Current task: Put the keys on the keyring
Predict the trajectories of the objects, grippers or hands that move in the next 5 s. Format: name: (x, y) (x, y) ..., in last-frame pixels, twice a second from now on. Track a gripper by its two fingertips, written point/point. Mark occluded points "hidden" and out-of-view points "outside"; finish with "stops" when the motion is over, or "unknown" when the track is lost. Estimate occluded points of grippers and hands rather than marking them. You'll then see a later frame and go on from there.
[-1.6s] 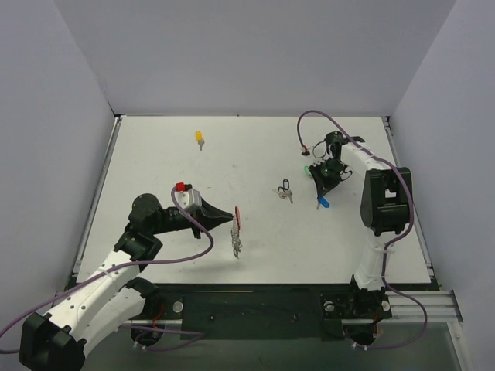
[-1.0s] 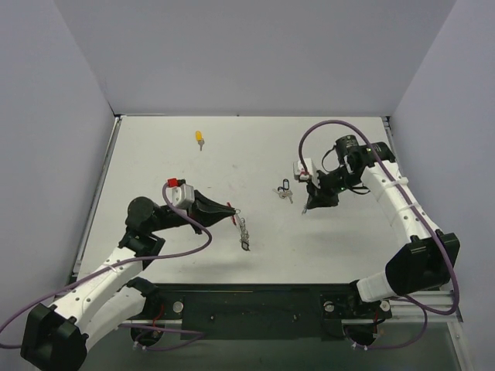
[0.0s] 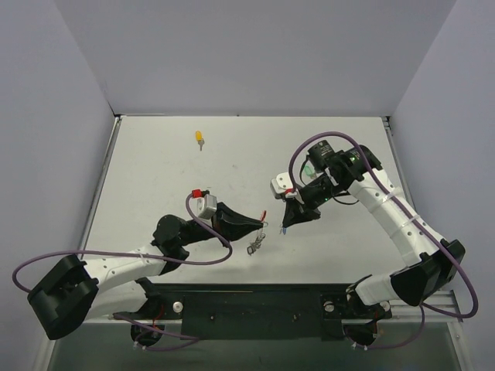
key with blue tag: (283, 230) (279, 229) (276, 227) (274, 227) (273, 227) (274, 224) (275, 224) (275, 227) stops
robot's right gripper: (284, 226)/(283, 224) (279, 225)/(278, 223) (276, 222)/(276, 220) (275, 221)/(275, 219) (275, 220)/(275, 218) (276, 219)/(275, 216) (277, 219)/(276, 216) (280, 229)/(279, 227) (277, 225)/(276, 222) stops

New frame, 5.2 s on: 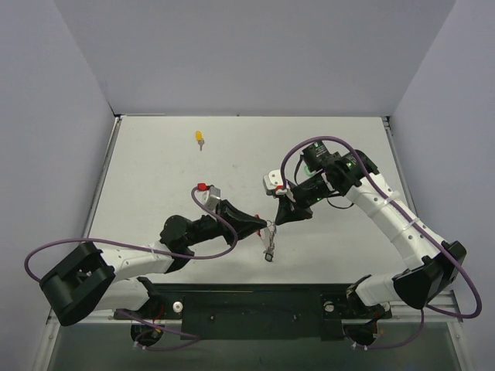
robot's right gripper: (276, 224)/(275, 221) (277, 225)/(276, 223) (277, 227)/(276, 224) (275, 224)/(274, 221) (274, 224)/(274, 222) (274, 224)/(274, 222) (274, 224)/(273, 222) (274, 223)/(274, 220) (274, 221)/(273, 219) (275, 213)/(275, 211) (275, 222)/(275, 220)

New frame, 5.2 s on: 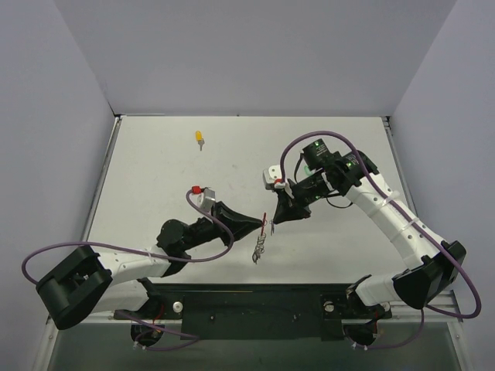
metal keyring holder with red handle: (261, 237) (253, 224) (251, 219) (252, 218) (253, 220) (253, 224) (252, 228) (246, 231) (239, 233) stops
key with blue tag: (272, 228) (267, 216) (263, 214) (261, 213) (261, 212) (278, 216) (318, 226) (335, 226) (330, 217) stops
robot's left gripper: (262, 222)/(262, 222) (253, 209)/(253, 209) (252, 205)/(252, 205) (251, 204)/(251, 204) (250, 206)/(250, 206) (248, 209)/(248, 209) (255, 214)/(255, 214) (246, 217)/(246, 217) (238, 219)/(238, 219) stops
robot's right gripper: (275, 222)/(274, 220) (269, 211)/(269, 209) (262, 208)/(262, 206) (261, 206)/(261, 204) (261, 206)/(261, 204) (280, 199)/(280, 197) (332, 218)/(333, 217) (338, 226)/(339, 224) (326, 215)/(327, 213) (325, 215)/(326, 213) (329, 205)/(335, 199)

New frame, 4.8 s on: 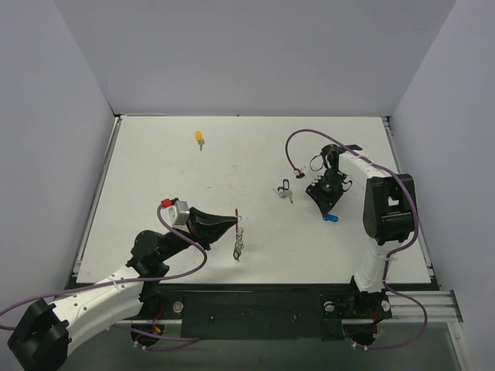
metal keyring holder with red handle: (238, 233) (241, 237) (247, 237) (250, 234) (253, 232) (259, 221) (263, 215) (263, 218) (264, 220) (256, 219) (248, 219)
robot's left gripper: (236, 219)/(236, 219) (240, 223)/(240, 223) (248, 225)/(248, 225) (252, 222)/(252, 222) (252, 220)/(252, 220) (242, 209)/(249, 223) (250, 216)/(256, 226) (253, 205)/(258, 213) (261, 206)/(262, 207) (261, 206)/(261, 206) (249, 208)/(249, 208)
robot's right gripper: (325, 215)/(329, 210) (290, 214)/(289, 199) (264, 226)/(260, 213) (258, 226)/(254, 216) (254, 223)/(254, 221) (270, 215)/(269, 213) (268, 207)/(267, 205) (267, 209)/(266, 206) (265, 209)/(265, 207) (267, 213)/(263, 203) (274, 212)/(268, 200)

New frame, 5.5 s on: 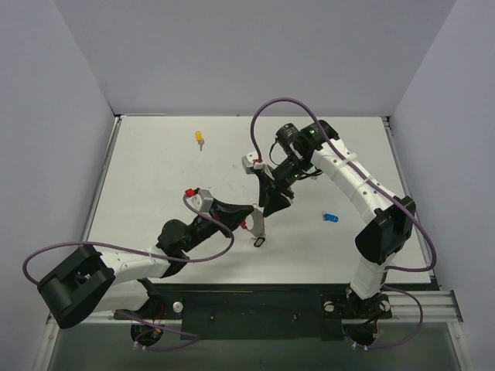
metal keyring holder with red handle: (254, 222) (254, 219) (259, 216) (257, 219) (260, 221) (266, 223) (272, 216) (286, 224) stops
robot's left gripper: (253, 207)/(253, 207) (254, 207)/(254, 207) (255, 206)/(255, 206) (255, 207)/(255, 207) (251, 203)/(254, 206) (247, 209)/(251, 216) (259, 215)/(265, 226) (259, 205)/(264, 213) (260, 212)/(270, 229) (229, 187)/(247, 201) (212, 195)/(230, 212)
robot's right gripper: (264, 215)/(260, 207) (260, 209)/(258, 205) (259, 209)/(258, 207) (260, 210)/(259, 208) (264, 211)/(263, 210) (270, 216)/(269, 213) (273, 207)/(273, 205) (273, 207)/(273, 204) (300, 215)/(301, 207) (317, 211)/(325, 208) (311, 214)/(318, 212)

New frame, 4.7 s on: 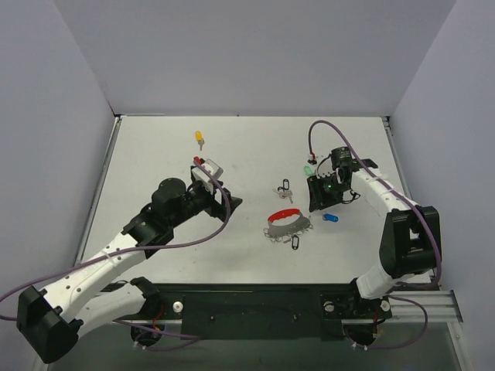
metal keyring holder with red handle: (287, 224) (287, 224) (287, 224) (287, 224) (286, 225) (282, 223) (275, 225) (264, 228) (263, 226) (275, 229) (282, 237)
robot's left gripper: (222, 184)/(241, 199) (211, 194)/(228, 211) (212, 195)/(228, 211) (214, 196)/(229, 212) (214, 196)/(229, 213) (224, 202)/(234, 221) (236, 198)/(242, 212) (251, 199)/(253, 211) (258, 208)/(260, 216) (260, 213)/(262, 220) (261, 214)/(262, 221)
robot's right gripper: (312, 210)/(320, 208) (310, 215)/(317, 214) (308, 216)/(314, 215) (308, 217)/(312, 217) (309, 218)/(310, 218) (297, 212)/(299, 210) (279, 195)/(280, 193) (272, 208)/(272, 206) (267, 215)/(266, 213) stops

